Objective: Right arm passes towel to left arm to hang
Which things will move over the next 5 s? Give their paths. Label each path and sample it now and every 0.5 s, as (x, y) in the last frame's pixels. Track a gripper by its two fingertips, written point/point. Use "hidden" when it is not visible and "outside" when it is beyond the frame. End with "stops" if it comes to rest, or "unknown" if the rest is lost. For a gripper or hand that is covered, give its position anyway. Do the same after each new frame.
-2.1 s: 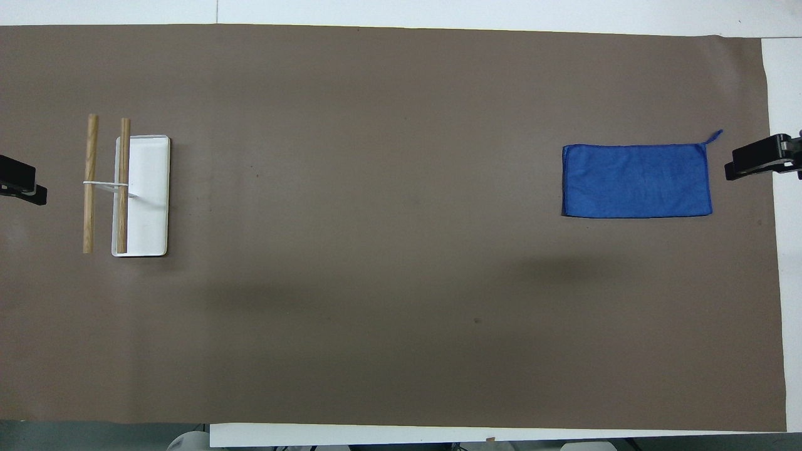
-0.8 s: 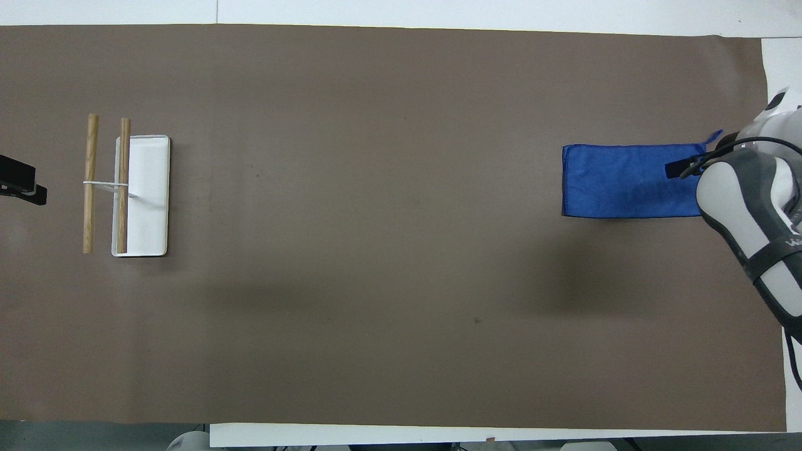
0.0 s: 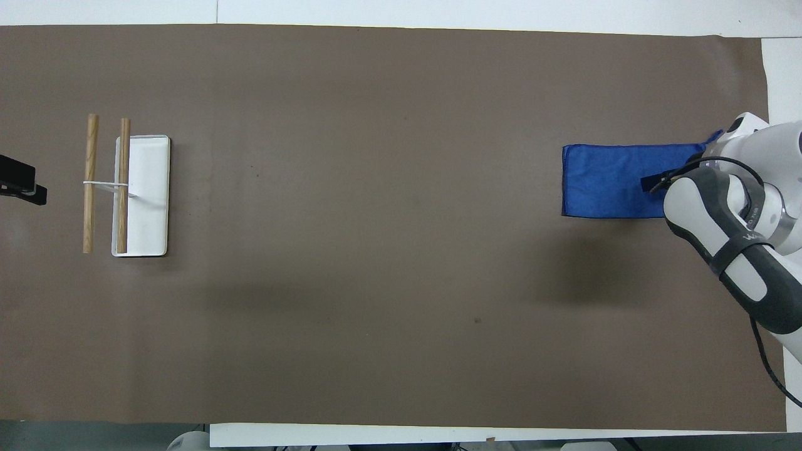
blue towel: (637, 180) (638, 182) (630, 187) (599, 195) (520, 205) (404, 196) (332, 194) (291, 194) stops
robot's left gripper: (38, 195)/outside (38, 195)/outside (38, 195)/outside (38, 195)/outside (38, 195)/outside (39, 195)/outside (102, 173)/(40, 204) (102, 173)/(40, 204) (113, 167)/(55, 204) (234, 193)/(185, 230) (226, 153)/(222, 215)
robot's right gripper: (684, 176)/(643, 184) (670, 178)/(650, 183) (661, 184)/(655, 186) (630, 190)/(624, 190) (526, 195)/(519, 191) (414, 178)/(409, 170) (332, 172)/(329, 162) (307, 178)/(304, 168) (306, 179)/(303, 169) (306, 179)/(303, 169) (309, 185)/(306, 175)

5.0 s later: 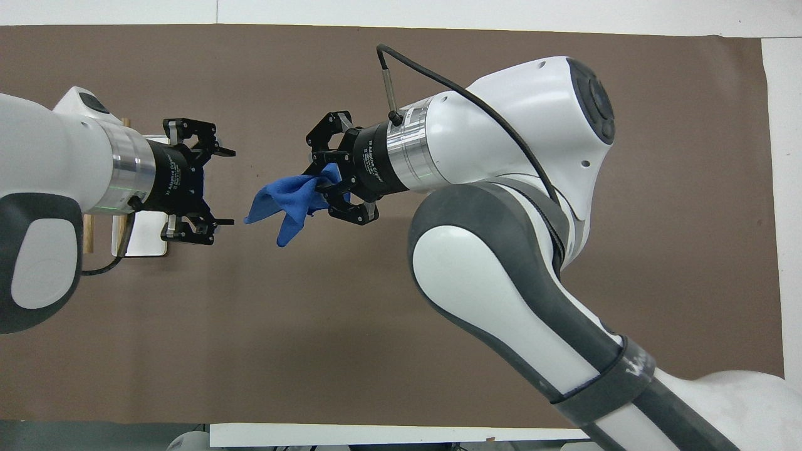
blue towel: (294, 199) (299, 203) (300, 202) (302, 201) (302, 200) (306, 199) (284, 190) (233, 183) (169, 178) (106, 172) (86, 173)
robot's left gripper: (227, 155)/(225, 216) (271, 177)/(279, 236) (268, 164)/(280, 206) (278, 183)/(279, 186) (278, 183)/(278, 185) (273, 181)/(274, 182) (267, 178)/(267, 179) (197, 161)/(197, 162) (115, 157)/(115, 159) (63, 147)/(63, 148) (22, 146)/(22, 147)
robot's right gripper: (309, 186)/(306, 177) (314, 189)/(310, 180) (314, 190)/(310, 181) (314, 190)/(310, 181) (314, 190)/(310, 181) (319, 192)/(314, 177) (354, 203)/(322, 148) (483, 184)/(429, 160) (682, 170)/(616, 166) (793, 169)/(723, 169) (794, 170)/(724, 170)

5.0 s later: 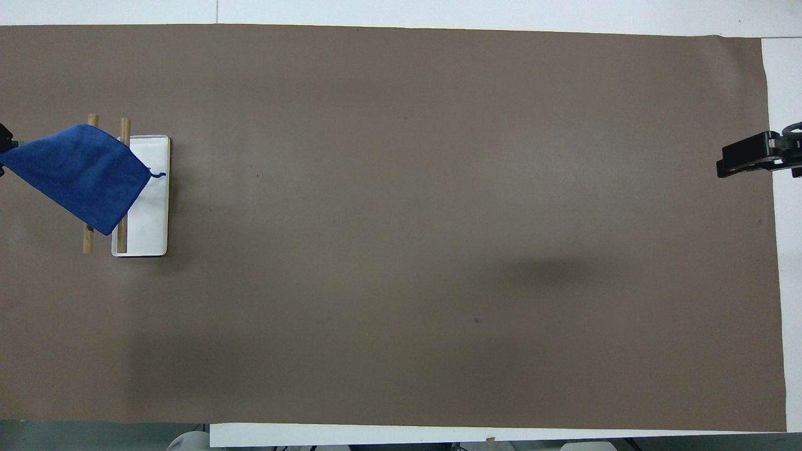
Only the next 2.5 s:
blue towel: (86, 173) (82, 175) (101, 180) (110, 183) (122, 183) (122, 183)
robot's left gripper: (24, 146)/(23, 147) (10, 145)/(10, 146) (39, 157)/(39, 158) (42, 169)/(39, 184) (18, 142)/(3, 196) (11, 148)/outside
robot's right gripper: (794, 170)/(724, 170) outside/(735, 173) outside/(756, 176) stops

